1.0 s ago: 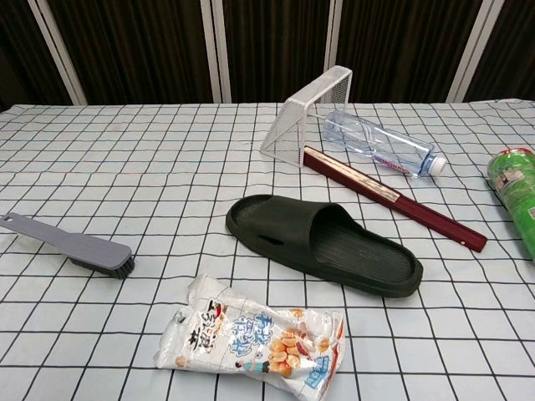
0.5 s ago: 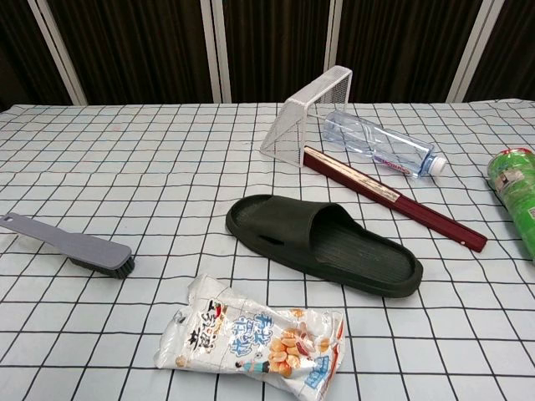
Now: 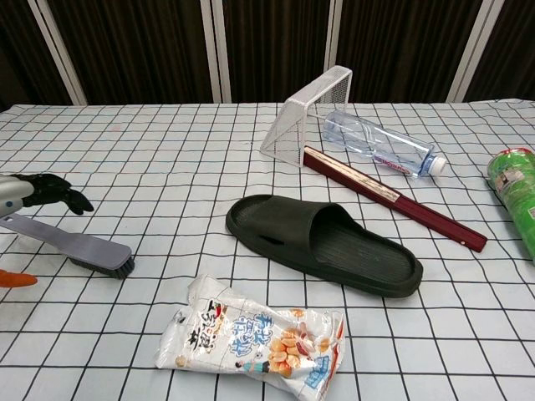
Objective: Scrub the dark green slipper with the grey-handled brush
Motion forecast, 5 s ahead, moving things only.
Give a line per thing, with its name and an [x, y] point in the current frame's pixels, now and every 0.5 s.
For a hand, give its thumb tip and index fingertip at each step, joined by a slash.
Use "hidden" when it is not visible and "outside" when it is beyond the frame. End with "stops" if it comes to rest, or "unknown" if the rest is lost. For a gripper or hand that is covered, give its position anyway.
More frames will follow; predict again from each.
grey-handled brush: [72, 246] [72, 246] [71, 247] [67, 249] [63, 250] [61, 242] [70, 215] [116, 185] [156, 173] [179, 179] [210, 187]
left robot hand: [37, 280]/[92, 210] [68, 275]/[111, 223] [83, 276]/[117, 238] [86, 274]/[112, 246] [86, 271]/[108, 248] [86, 260]/[105, 235] [102, 228]/[117, 201] [149, 192]/[162, 168] [189, 178]/[201, 155] [213, 185]/[224, 164] [244, 193]/[254, 171]
right robot hand: outside outside outside outside outside outside [533, 305]/[502, 212] [488, 348]/[434, 260] [453, 363]/[386, 284] [444, 355]/[379, 283] [427, 359]/[366, 287]

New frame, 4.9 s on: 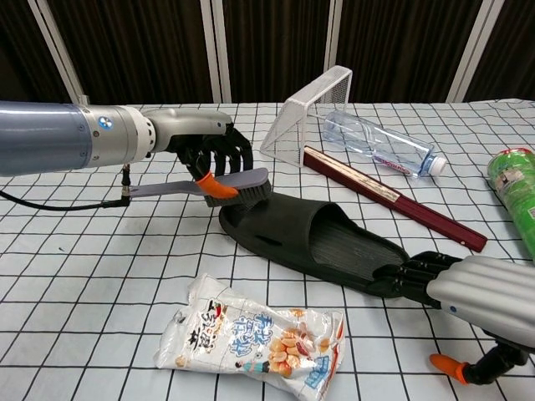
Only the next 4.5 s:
grey-handled brush: [204, 187] [236, 188] [238, 190] [187, 198] [237, 185] [240, 189] [176, 203] [168, 198] [106, 235] [94, 247]
dark green slipper: [315, 244] [307, 241] stops
left robot hand: [237, 193]/[248, 171] [270, 192]/[279, 170] [273, 194]/[283, 171] [222, 206]/[236, 185] [272, 192]/[282, 170] [275, 195]/[286, 171] [209, 210]/[225, 189] [198, 202]/[215, 180] [136, 244]/[157, 221] [126, 260]/[146, 237]
right robot hand: [430, 358]/[368, 287] [419, 362]/[358, 290] [412, 364]/[352, 292] [410, 367]/[350, 294] [410, 368]/[350, 297] [415, 373]/[354, 300] [413, 373]/[352, 300] [431, 348]/[366, 271] [490, 314]/[427, 231] [514, 315]/[450, 231]

